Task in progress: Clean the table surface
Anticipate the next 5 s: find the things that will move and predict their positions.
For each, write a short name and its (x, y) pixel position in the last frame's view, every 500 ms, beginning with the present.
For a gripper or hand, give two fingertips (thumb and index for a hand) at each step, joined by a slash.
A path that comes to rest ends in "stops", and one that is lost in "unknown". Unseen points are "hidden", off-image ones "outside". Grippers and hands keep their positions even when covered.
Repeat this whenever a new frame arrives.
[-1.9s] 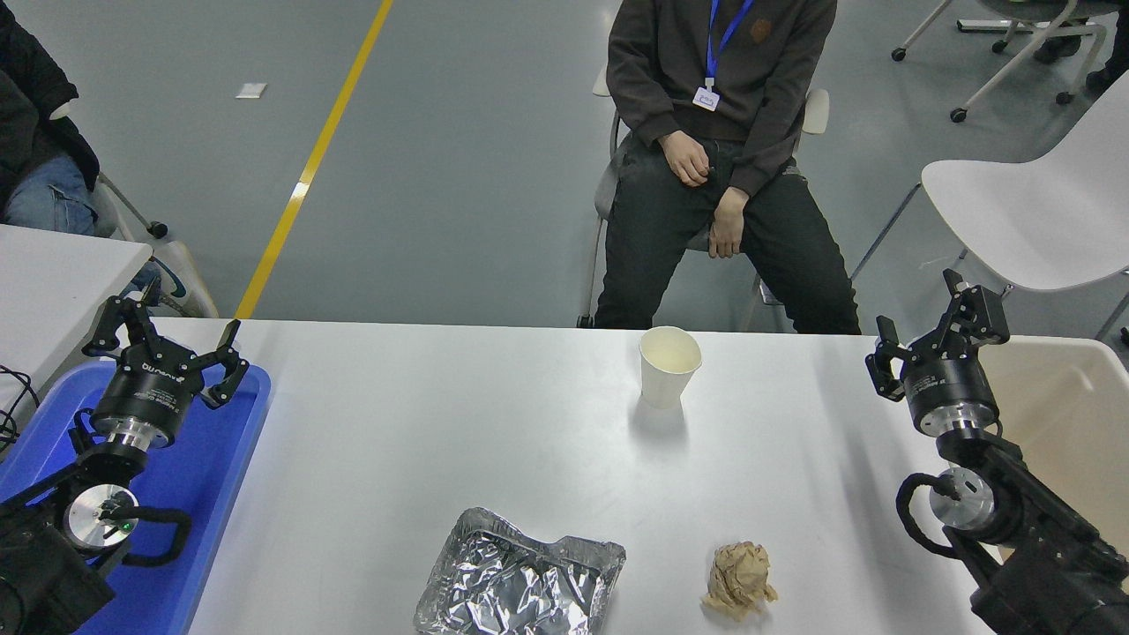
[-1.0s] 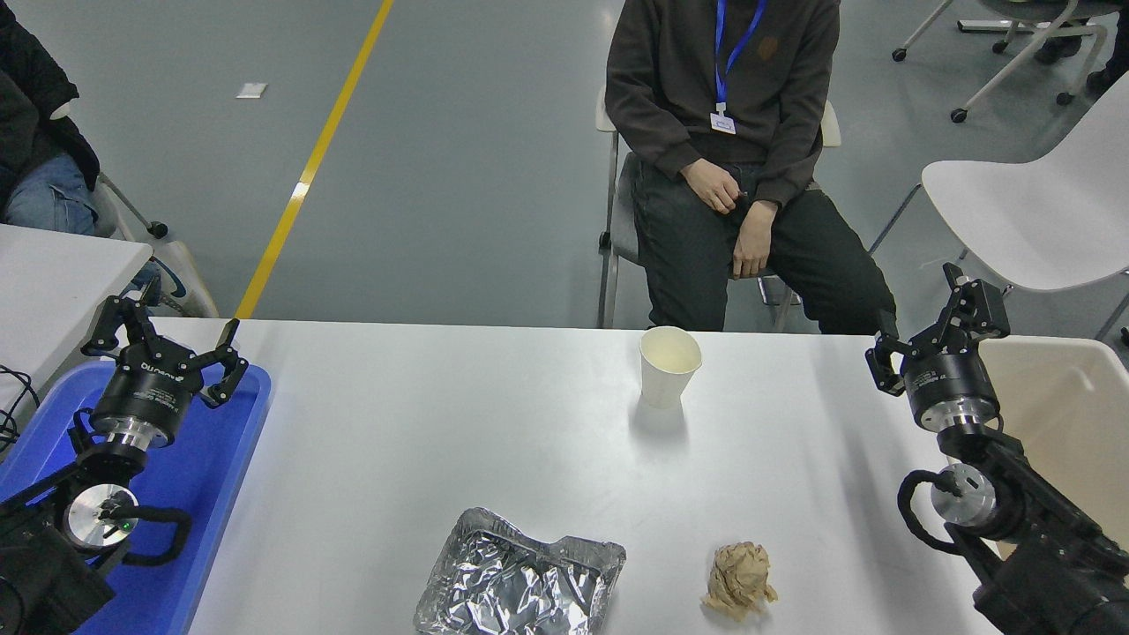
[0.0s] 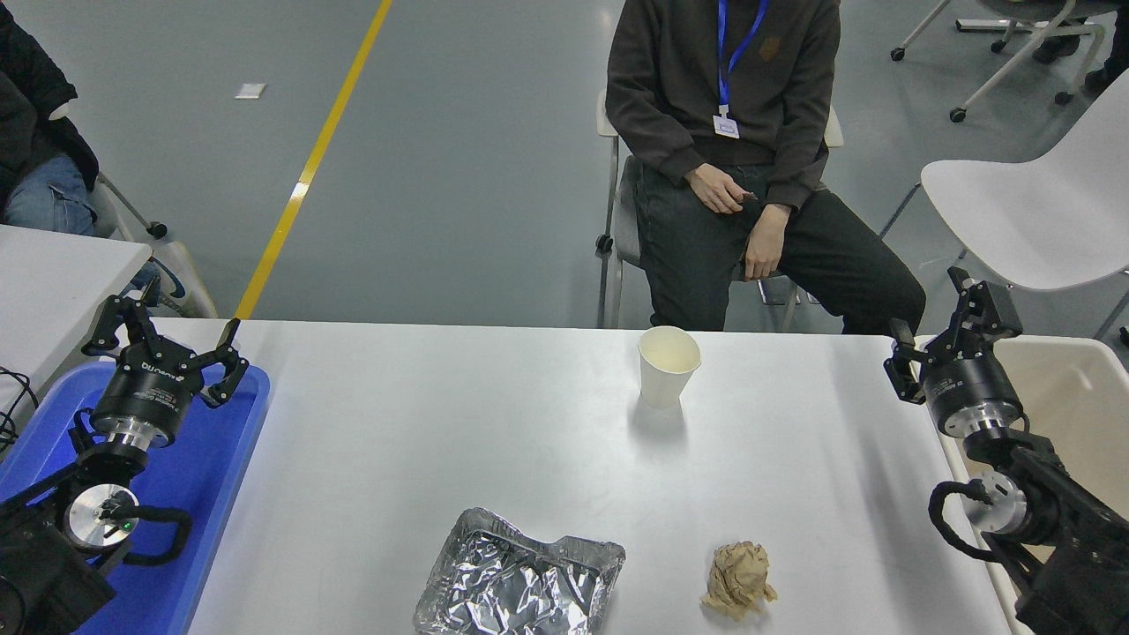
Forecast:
left hand: (744, 194)/(739, 208) (735, 188)/(727, 201) (723, 182)/(713, 192) stops
right hand: (746, 265)/(750, 279) (733, 258)/(737, 273) (720, 252)/(723, 268) (716, 247)/(721, 266) stops
robot's right gripper: (961, 265)/(905, 312) (908, 246)/(871, 301) (830, 257)/(825, 314) (748, 283)/(778, 328) (695, 301)/(744, 333) (683, 310)/(738, 336) (674, 328)/(731, 348) (652, 335)/(710, 351) (660, 343)/(718, 358) (673, 353)/(708, 360) (692, 360)/(692, 360)

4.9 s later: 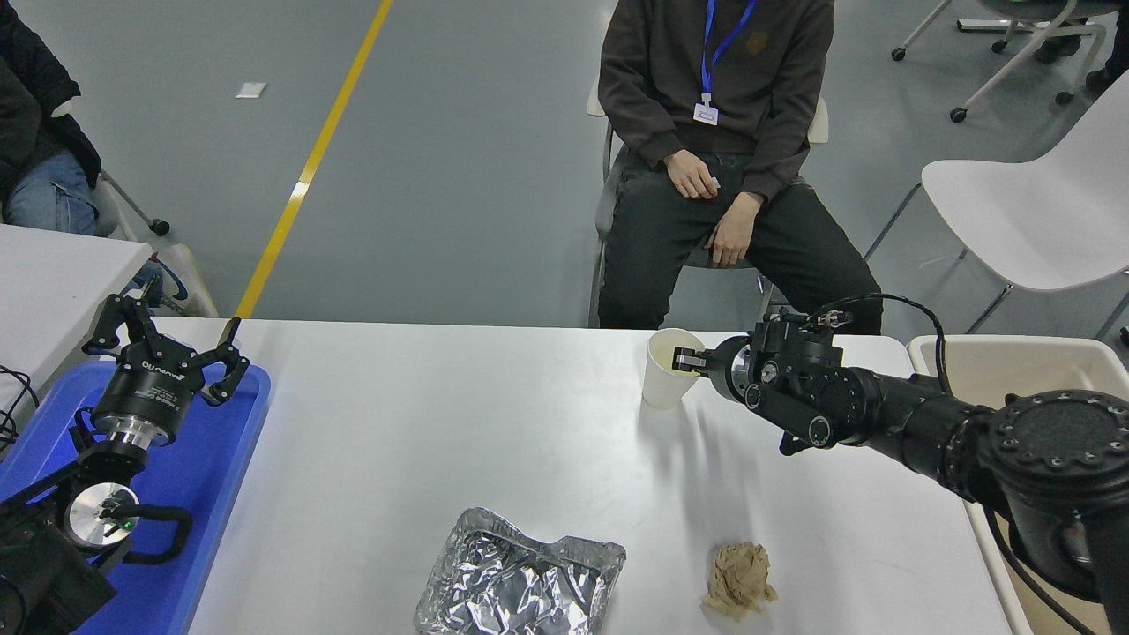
white paper cup: (670, 367) (669, 354) (691, 317) (742, 278) (828, 257) (939, 277) (1048, 333) (1113, 390) (1121, 436) (1105, 460) (1090, 470)
robot's right gripper: (692, 360)/(692, 360) (686, 351)/(686, 351) (701, 319)/(701, 319) (754, 272)/(754, 272) (836, 234)/(836, 234) (959, 265)/(959, 265) (1090, 320)/(1090, 320) outside outside outside (1120, 471)/(1120, 471)

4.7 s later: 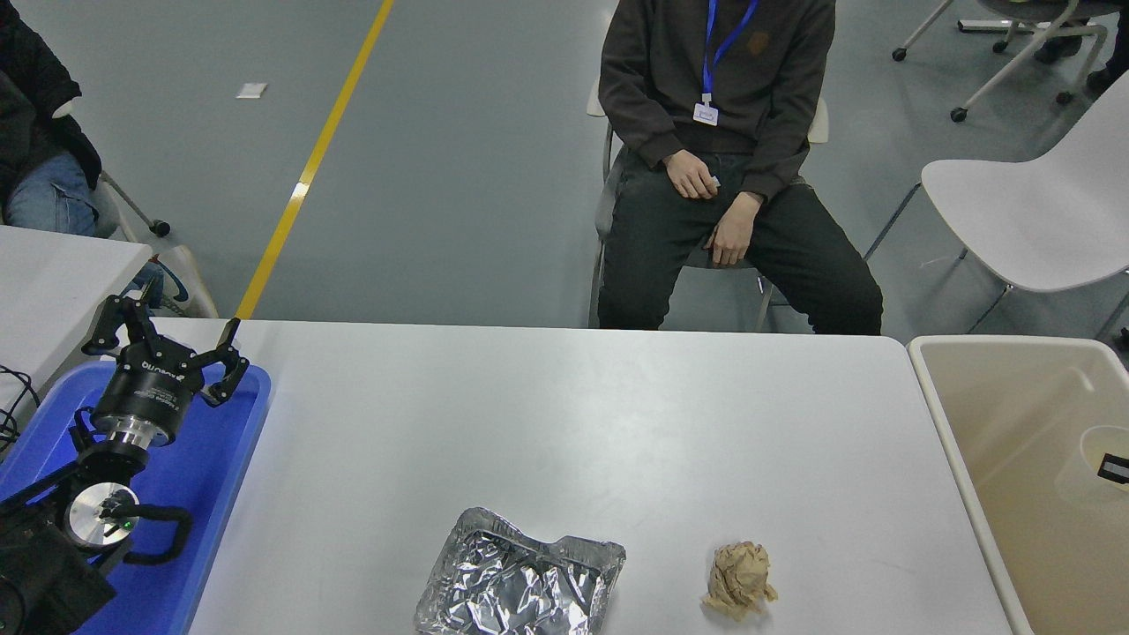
left hand: (718, 182)/(711, 194) (721, 182)/(714, 194) (752, 179)/(745, 193) (776, 177)/(769, 193) (752, 180)/(745, 195) (698, 180)/(691, 191) (668, 133)/(659, 144) (695, 25)/(688, 34) (697, 0)/(692, 2) (722, 39)/(719, 46) (760, 116)/(759, 131)
right hand: (709, 245)/(716, 263) (713, 245)/(718, 263) (753, 238)/(756, 255) (784, 233)/(785, 249) (750, 236)/(754, 254) (690, 233)/(694, 251) (678, 150)/(679, 164) (721, 27)/(727, 34) (733, 0)/(738, 2) (735, 34)/(738, 41) (752, 100)/(752, 117)
robot's right gripper: outside (1090, 465)/outside (1093, 454)/outside (1120, 429)/outside outside outside outside/(1103, 272) (1031, 227)/(961, 284) (954, 254)/(879, 298) (943, 268)/(873, 308) (932, 271)/(865, 312)

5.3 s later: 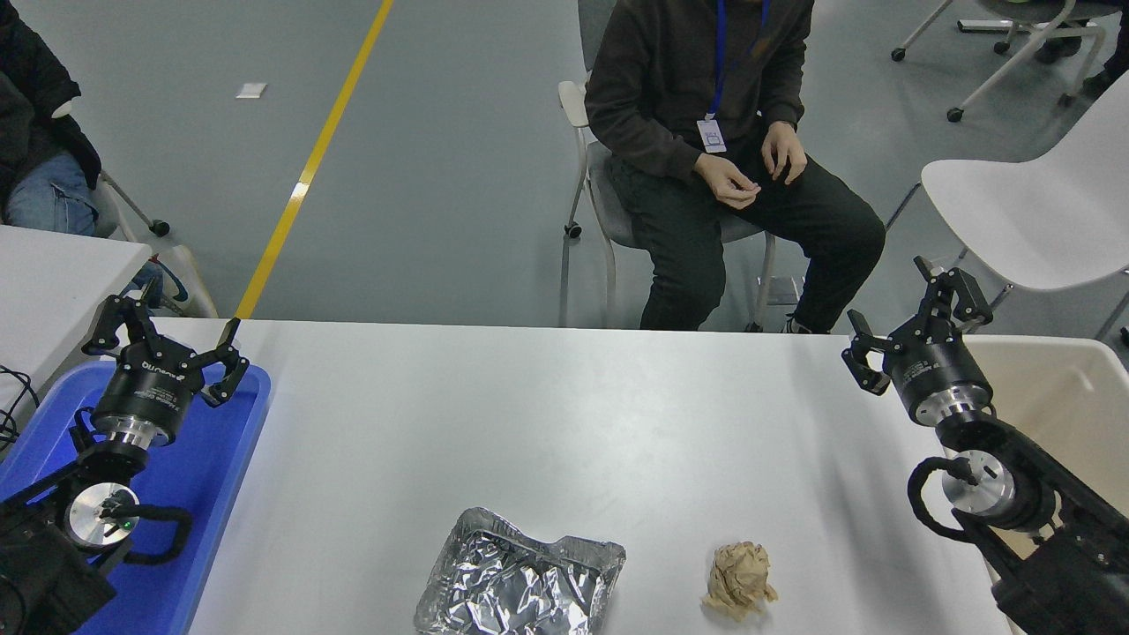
left hand: (759, 187)/(751, 201) (846, 218)/(846, 231) outside (764, 32)/(755, 48) outside outside outside outside outside outside outside
right hand: (771, 166)/(778, 178) (919, 17)/(933, 23) outside (1080, 21)/(1083, 41) outside outside outside outside outside outside outside
robot's right gripper: (923, 256)/(861, 304) (903, 245)/(858, 308) (881, 270)/(873, 340) (821, 309)/(838, 367) (727, 397)/(772, 432) (656, 490)/(714, 512) (632, 562)/(696, 586) (609, 567)/(667, 610) (577, 556)/(632, 604) (577, 566)/(632, 609) (552, 583)/(607, 623)

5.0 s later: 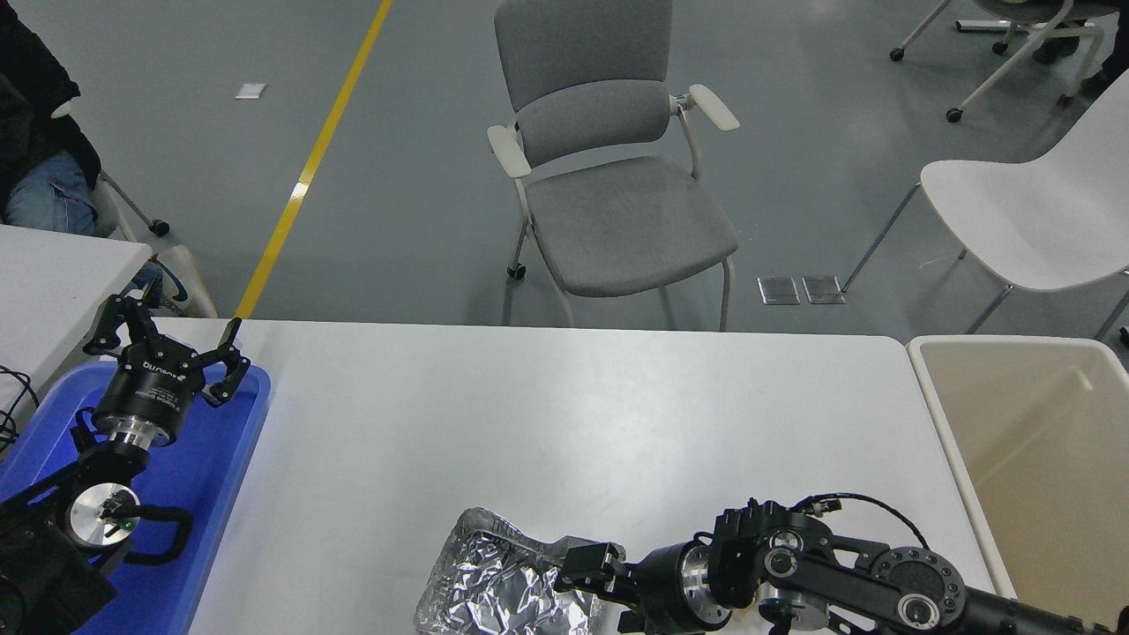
aluminum foil tray: (519, 584) (501, 580) (490, 583) (503, 550) (538, 470) (581, 372) (667, 280) (826, 265) (1017, 253) (1124, 268) (1127, 329)
left hand: outside outside outside outside outside outside (776, 62)/(765, 62) (780, 132)/(770, 133) (742, 226)/(730, 239) (698, 251)/(686, 268) (665, 211)/(654, 219)
right hand: outside outside outside outside outside outside (934, 97)/(939, 118) (1028, 157)/(1032, 171) outside (685, 261)/(689, 284) (671, 247)/(687, 267)
robot's right gripper: (552, 585)/(605, 622) (557, 618)/(559, 620) (565, 626)/(565, 626) (566, 598)/(566, 598) (611, 513)/(611, 513) (660, 392)/(660, 392) (741, 325)/(741, 325) (888, 331)/(888, 331) (1073, 314)/(1073, 314) outside outside

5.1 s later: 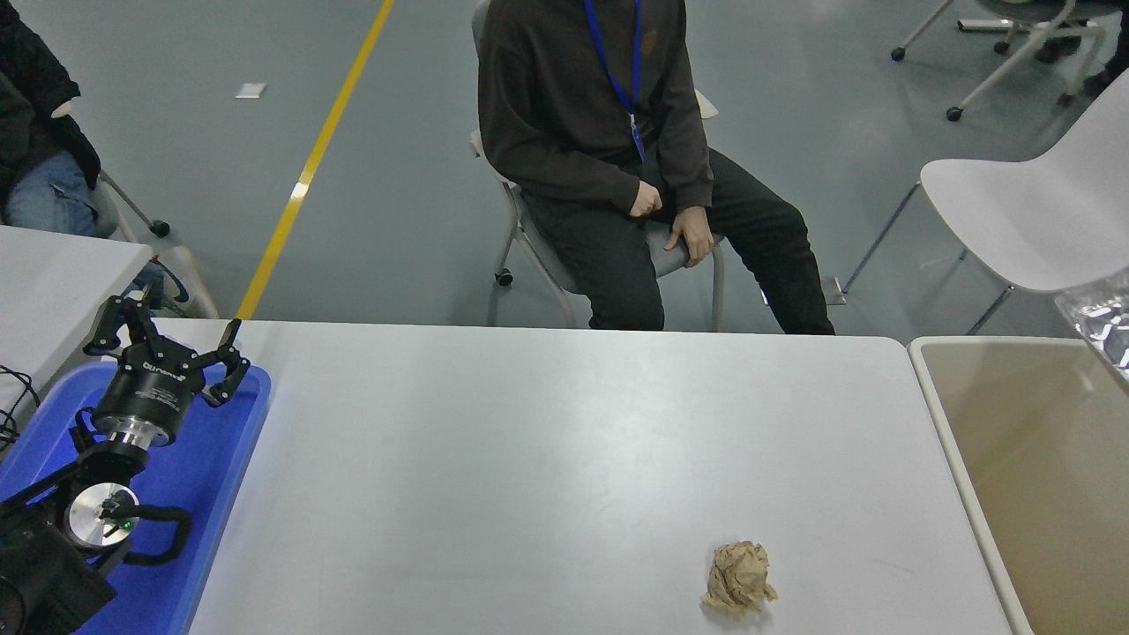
aluminum foil tray: (1127, 339) (1127, 423) (1112, 466) (1078, 485) (1069, 492) hidden hidden hidden hidden hidden hidden
robot's right gripper: outside outside outside (1121, 554)/(1121, 554) (1117, 517)/outside outside outside (1116, 289)/(1065, 353) (1008, 241)/(937, 288) (942, 268)/(873, 306) (925, 272)/(862, 313)

